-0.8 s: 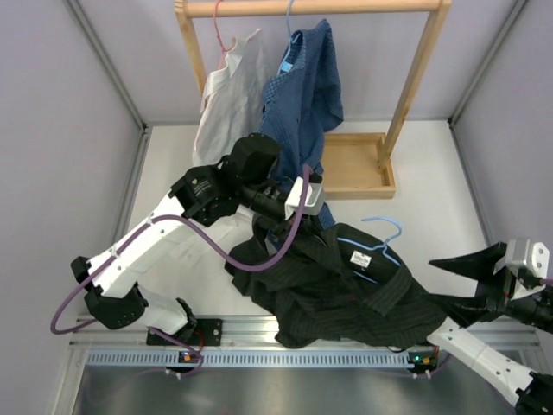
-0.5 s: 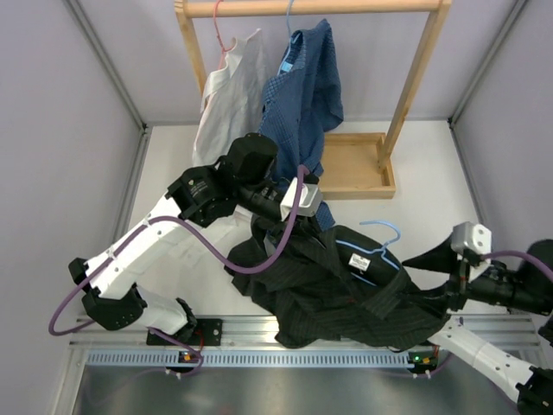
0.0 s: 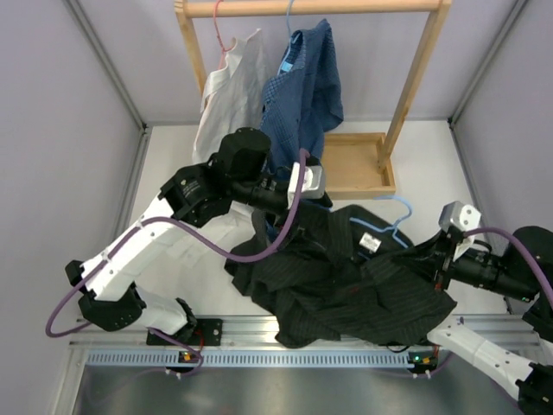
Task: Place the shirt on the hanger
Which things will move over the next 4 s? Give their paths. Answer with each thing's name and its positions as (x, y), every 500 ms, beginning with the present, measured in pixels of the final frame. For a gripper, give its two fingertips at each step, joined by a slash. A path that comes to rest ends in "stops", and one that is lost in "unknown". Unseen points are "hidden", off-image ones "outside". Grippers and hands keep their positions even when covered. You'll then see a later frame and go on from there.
black pinstriped shirt: (340, 279) (397, 210) (387, 169) (377, 168) (373, 159) stops
light blue hanger: (380, 235) (461, 132) (401, 63) (391, 61) (389, 46) (387, 55) stops
robot's left gripper: (331, 206)/(325, 246) (215, 150)/(250, 172) (169, 181)/(208, 186) (119, 184)/(159, 173) (112, 188)/(152, 174) (131, 188)/(168, 176) (126, 217)/(163, 206) (127, 229)/(164, 219) (132, 228)/(169, 219)
robot's right gripper: (392, 255)/(392, 254) (468, 162)/(469, 161) (401, 92)/(402, 92) (393, 82)/(394, 82) (385, 66)/(386, 66) (394, 123)/(434, 125) (433, 204)/(476, 208) (433, 218)/(475, 222) (435, 217)/(478, 222)

